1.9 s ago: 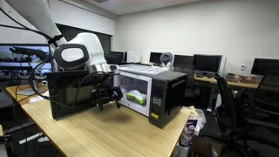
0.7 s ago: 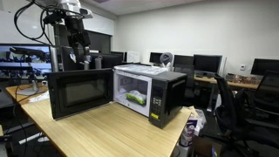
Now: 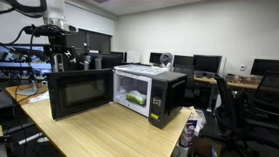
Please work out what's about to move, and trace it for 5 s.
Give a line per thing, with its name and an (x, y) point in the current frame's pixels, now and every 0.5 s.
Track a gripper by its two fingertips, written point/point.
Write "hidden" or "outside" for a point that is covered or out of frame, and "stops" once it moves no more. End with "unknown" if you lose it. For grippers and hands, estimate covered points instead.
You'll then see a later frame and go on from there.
black microwave door with green handle: (82, 91) (83, 92) (85, 94) (102, 97) (117, 98) (122, 97) (110, 97) (90, 96) (88, 95) (93, 97) (102, 99)
gripper: (70, 67)/(54, 65) (55, 76)/(41, 75) (67, 82)/(64, 82) (91, 79)/(91, 79) (129, 75)/(129, 75) (135, 73)/(135, 73) (118, 80)/(118, 80) (99, 69)/(99, 69) (50, 72)/(49, 72) (68, 87)/(68, 87) (96, 90)/(96, 90)

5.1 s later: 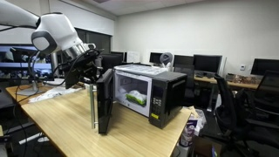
black microwave door with green handle: (104, 99) (120, 95) (130, 93) stops
gripper: (101, 88)/(100, 88) (138, 82)/(138, 82) (145, 93)/(145, 93) (129, 112)/(129, 112) (135, 111)/(135, 111) (147, 93)/(147, 93) (151, 90)/(151, 91) (137, 106)/(137, 106) (117, 94)/(117, 94) (95, 76)/(95, 76) (84, 74)/(84, 74)

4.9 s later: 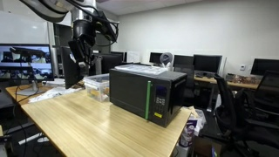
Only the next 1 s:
gripper: (85, 75)/(85, 75) (54, 64)/(54, 64) (49, 61)/(49, 61)

